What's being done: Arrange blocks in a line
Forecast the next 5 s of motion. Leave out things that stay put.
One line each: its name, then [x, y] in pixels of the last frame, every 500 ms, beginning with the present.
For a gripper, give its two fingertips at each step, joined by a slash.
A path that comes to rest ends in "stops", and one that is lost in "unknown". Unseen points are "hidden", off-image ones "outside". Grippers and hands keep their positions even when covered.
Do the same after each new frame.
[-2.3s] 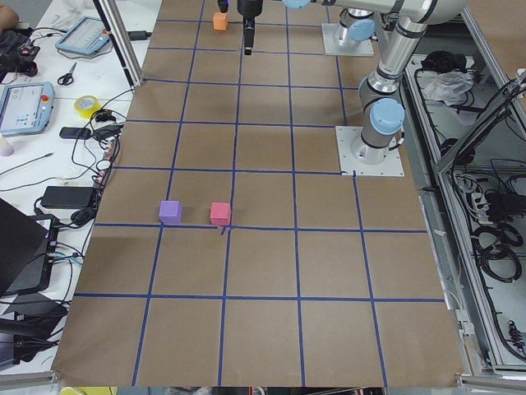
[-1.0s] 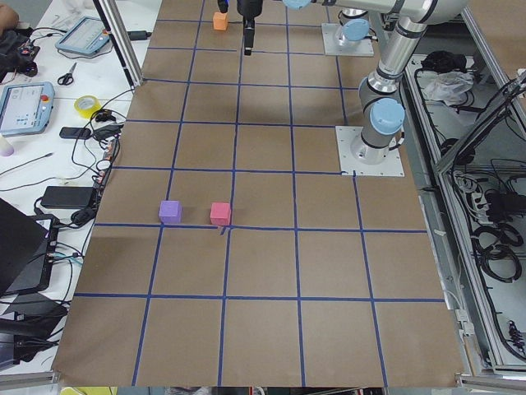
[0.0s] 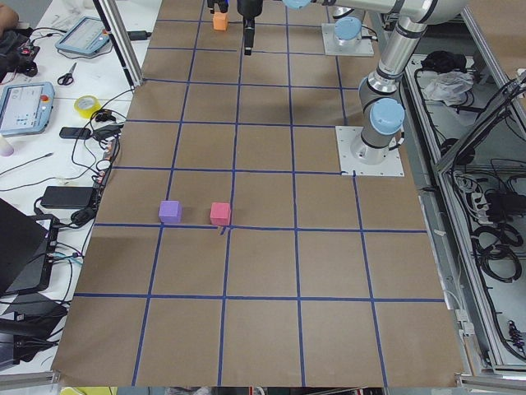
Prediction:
orange block: [220, 21] [220, 21] [220, 21] [218, 23] [215, 26] [216, 47] [218, 71] [217, 81] stops
robot's right gripper: [214, 16]/[218, 6] [214, 20]/[218, 10] [216, 26]/[219, 16] [219, 30]/[222, 23] [215, 32]/[216, 26] [214, 58]/[214, 51] [217, 83]/[217, 77] [216, 89]/[216, 83] [217, 92]/[217, 85] [217, 92]/[218, 85] [215, 91]/[217, 79]

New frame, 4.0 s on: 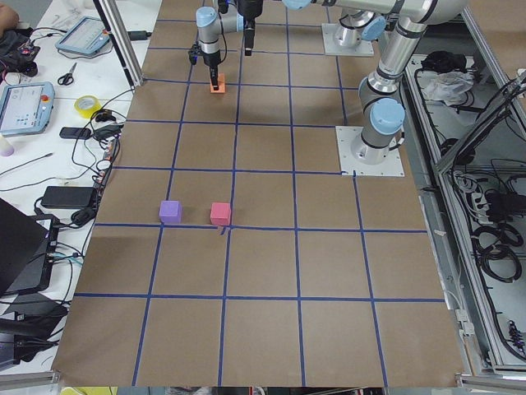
orange block: [217, 83] [217, 83] [217, 83] [217, 83] [217, 83] [217, 83] [217, 83] [217, 83] [217, 83] [217, 83] [212, 94]
robot's left gripper: [248, 56]/[247, 40] [248, 57]/[247, 40] [246, 60]/[245, 44] [233, 68]/[232, 52] [218, 77]/[218, 61] [211, 77]/[210, 63] [213, 82]/[213, 69] [213, 86]/[212, 73] [215, 91]/[214, 78] stops
robot's right gripper: [217, 92]/[217, 85] [217, 92]/[218, 85] [215, 91]/[217, 80] [214, 63]/[216, 52] [225, 15]/[227, 5] outside outside outside stops

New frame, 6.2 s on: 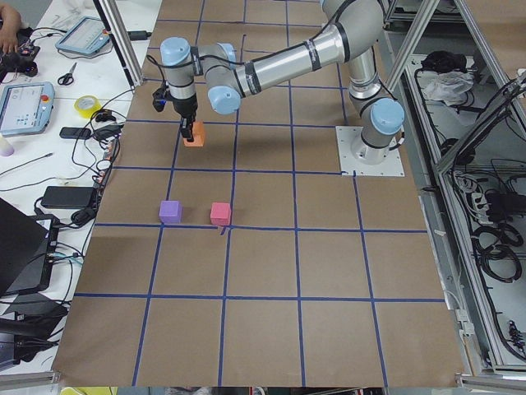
orange block: [194, 134] [194, 158] [194, 181] [194, 204] [195, 207] [196, 209] stops
robot's left gripper: [191, 143]/[193, 133] [192, 194]/[195, 182] [188, 210]/[190, 198] [190, 213]/[192, 200] [192, 215]/[194, 203] [193, 217]/[195, 205] [192, 218]/[194, 207] [191, 219]/[193, 207] [191, 220]/[194, 208] [191, 220]/[194, 208] [189, 222]/[193, 201]

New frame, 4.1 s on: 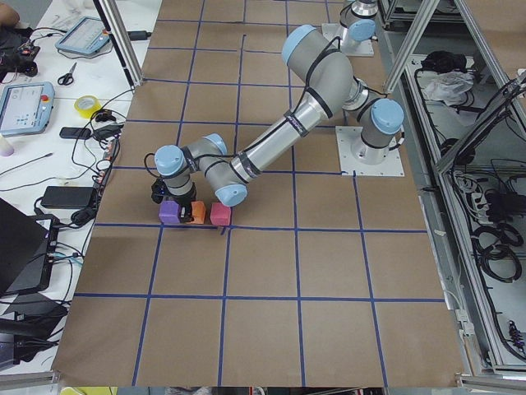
robot's left gripper: [191, 220]/[194, 208] [191, 221]/[194, 206] [188, 221]/[192, 200] [194, 199]/[200, 177] [225, 162]/[230, 140] [236, 123]/[239, 102] [232, 79]/[231, 61] [239, 61]/[238, 46] stops

